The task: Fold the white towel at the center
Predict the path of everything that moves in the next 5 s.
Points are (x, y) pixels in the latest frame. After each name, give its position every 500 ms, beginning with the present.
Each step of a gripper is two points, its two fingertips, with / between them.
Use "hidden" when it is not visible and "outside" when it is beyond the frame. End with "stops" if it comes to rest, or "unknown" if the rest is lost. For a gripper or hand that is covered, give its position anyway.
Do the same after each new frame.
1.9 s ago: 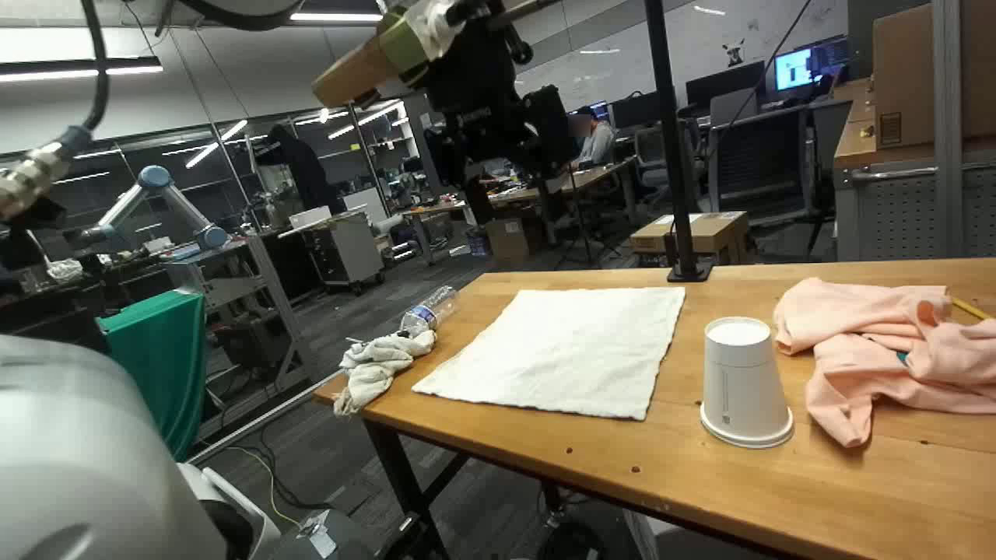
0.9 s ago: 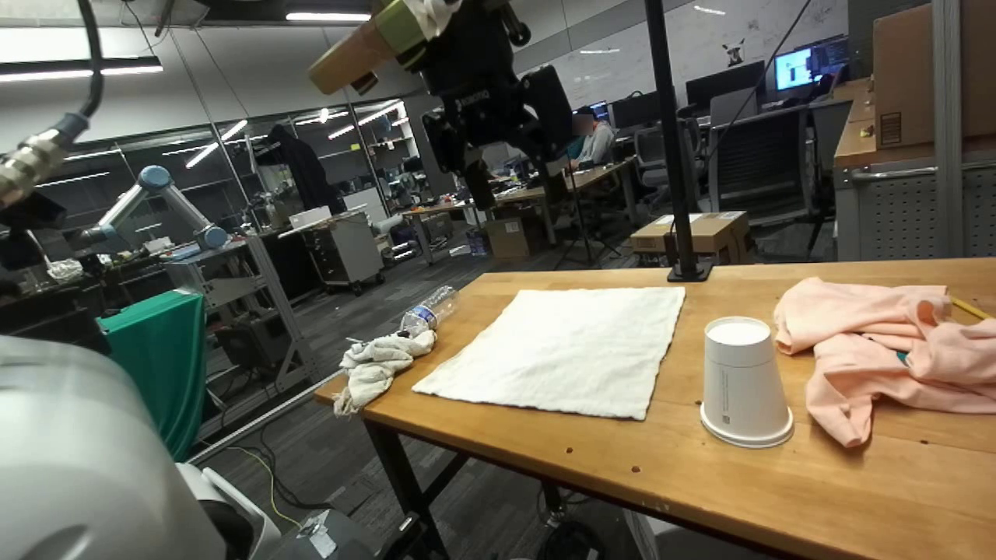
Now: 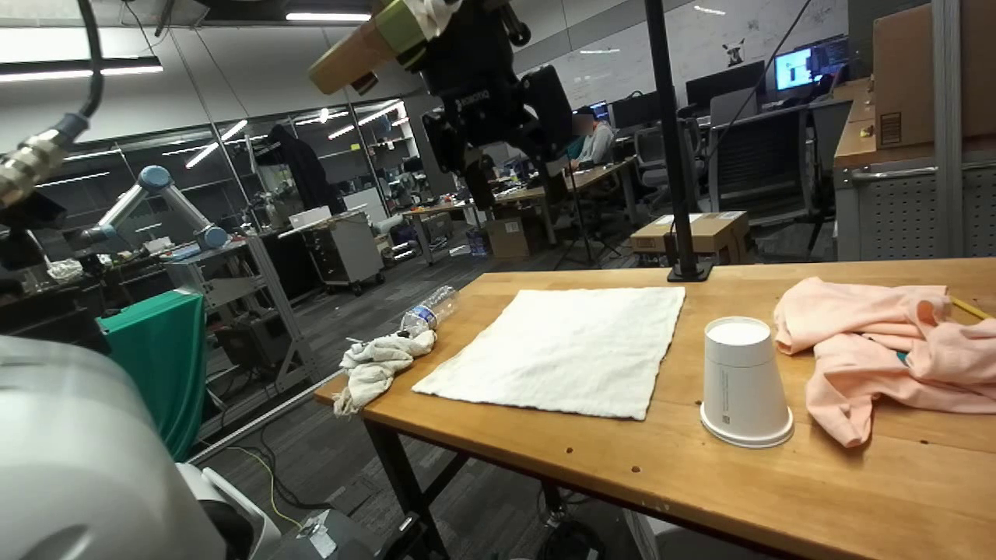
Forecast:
gripper: (562, 199)/(493, 207) (562, 199)/(493, 207) (562, 199)/(493, 207) (562, 199)/(493, 207) (562, 199)/(493, 207) (562, 199)/(493, 207) (563, 199)/(496, 210) (597, 209)/(530, 230) (612, 244)/(547, 262) (621, 293)/(558, 304) (629, 330)/(566, 336)

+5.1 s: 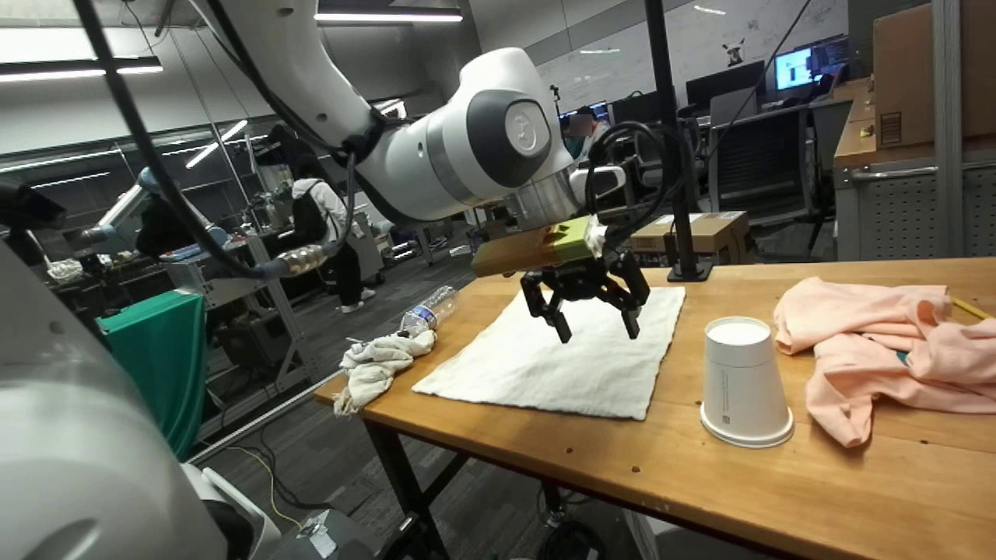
gripper: (633, 334)/(570, 340) (658, 347)/(594, 350) (674, 389)/(608, 386) (676, 408)/(609, 403) (675, 417)/(611, 413) (660, 419)/(635, 417) (662, 422)/(654, 422) (675, 392)/(667, 394) (636, 322)/(630, 325) (600, 291)/(595, 294) (582, 275)/(577, 277)

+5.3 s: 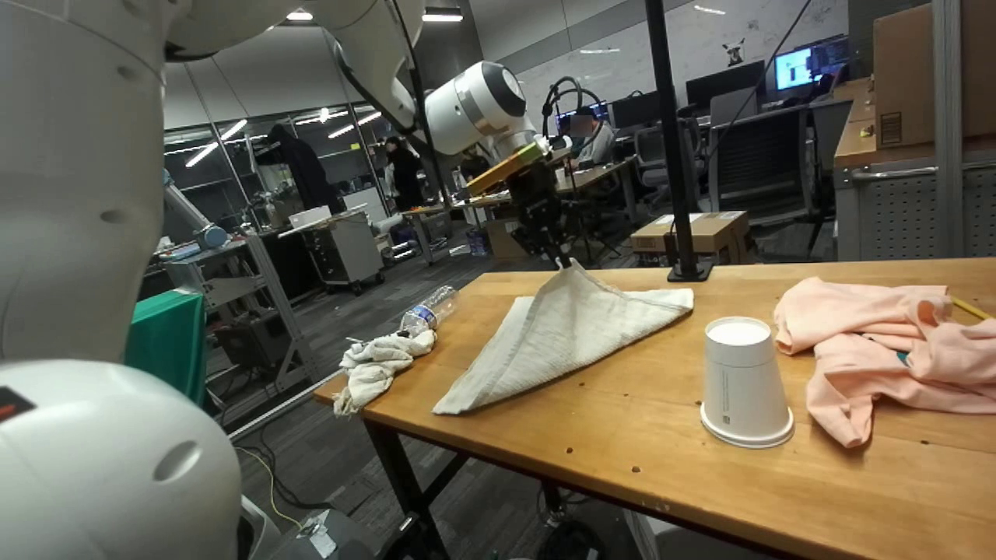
white towel: (556, 334) (551, 330) (546, 326) stops
gripper: (568, 267)/(563, 269) (537, 262)/(532, 264) (517, 263)/(513, 265) (505, 266)/(501, 268) (509, 268)/(505, 269) (524, 267)/(520, 268) (521, 282)/(518, 282) (504, 284)/(501, 283) (503, 283)/(484, 280) (545, 254)/(510, 256) (608, 213)/(570, 224)

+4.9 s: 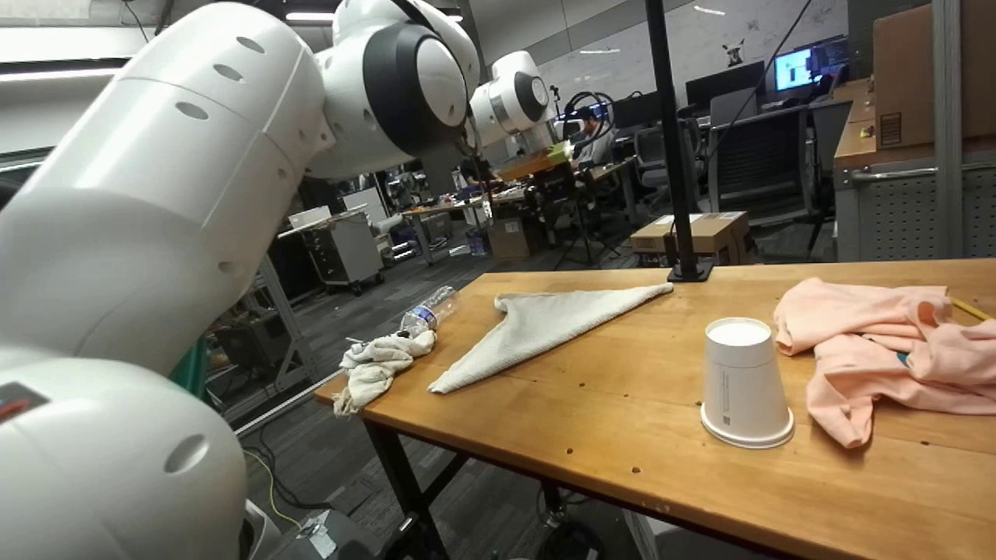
gripper: (591, 220)/(555, 230) (657, 215)/(615, 228) (682, 233)/(637, 245) (666, 241)/(621, 250) (665, 252)/(622, 260) (665, 260)/(623, 267) (663, 273)/(620, 280) (652, 285)/(611, 292) (655, 273)/(613, 281) (677, 274)/(635, 282) (683, 287)/(640, 295)

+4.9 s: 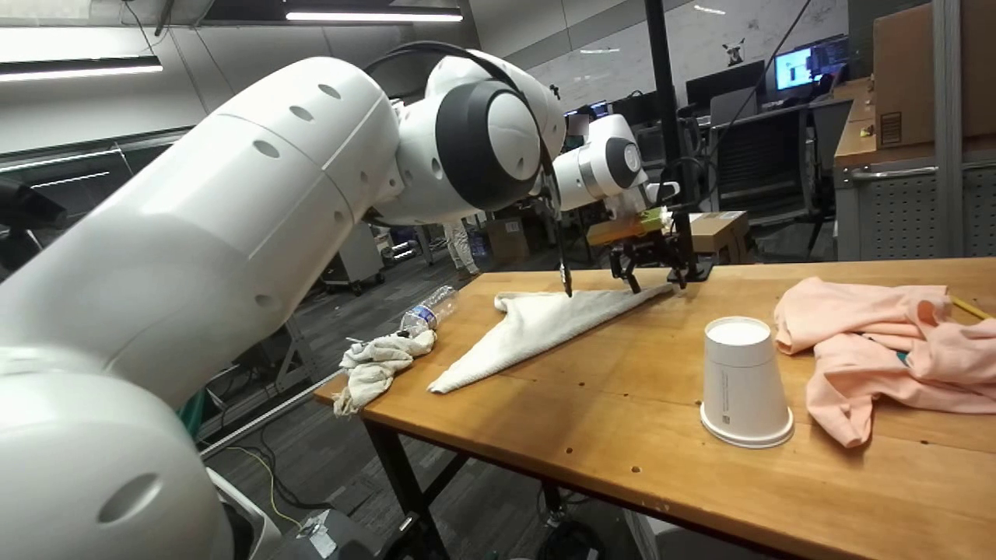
white towel: (542, 327) (542, 327) (542, 326) (542, 325) (540, 323) (534, 324) (528, 328) (511, 342) (493, 355) (479, 361) (470, 361)
gripper: (684, 287)/(640, 294) (671, 290)/(643, 295) (652, 293)/(649, 294) (646, 273)/(643, 274) (626, 239)/(623, 240) (591, 236)/(588, 237) (550, 258)/(548, 260) (501, 293)/(499, 295) (449, 305)/(447, 307) (437, 312)/(435, 315) (428, 298)/(426, 300)

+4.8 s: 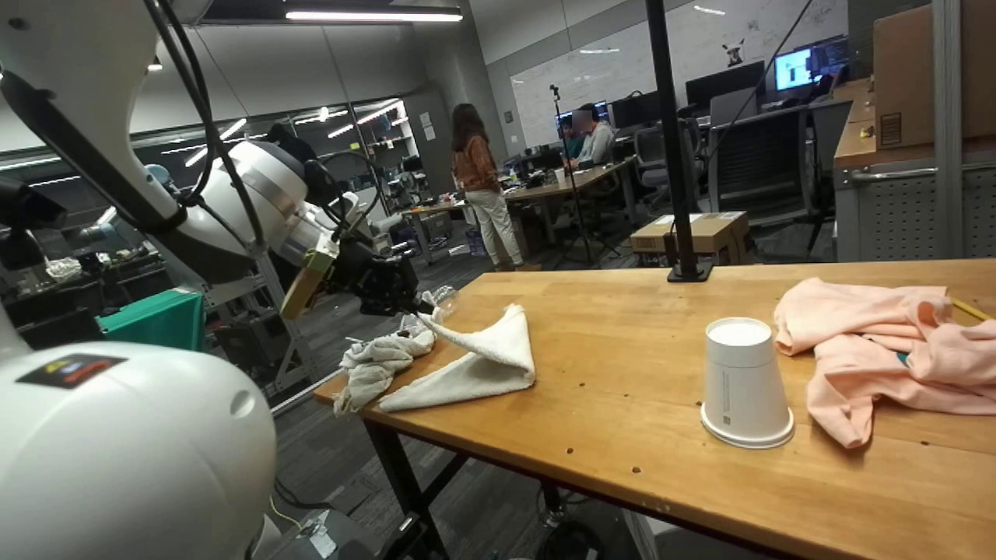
white towel: (472, 364) (469, 358) (466, 359) (460, 366) (459, 368) (460, 370) (460, 370) (458, 371) (455, 373) (452, 376) (447, 380)
gripper: (430, 311)/(428, 313) (424, 270)/(422, 273) (409, 288)/(407, 290) (391, 315)/(389, 317) (393, 327)/(391, 329) (451, 333)/(449, 334) (476, 353)/(473, 353) (440, 336)/(438, 337) (390, 364)/(387, 365) (379, 381)/(376, 382) (384, 385)/(368, 389)

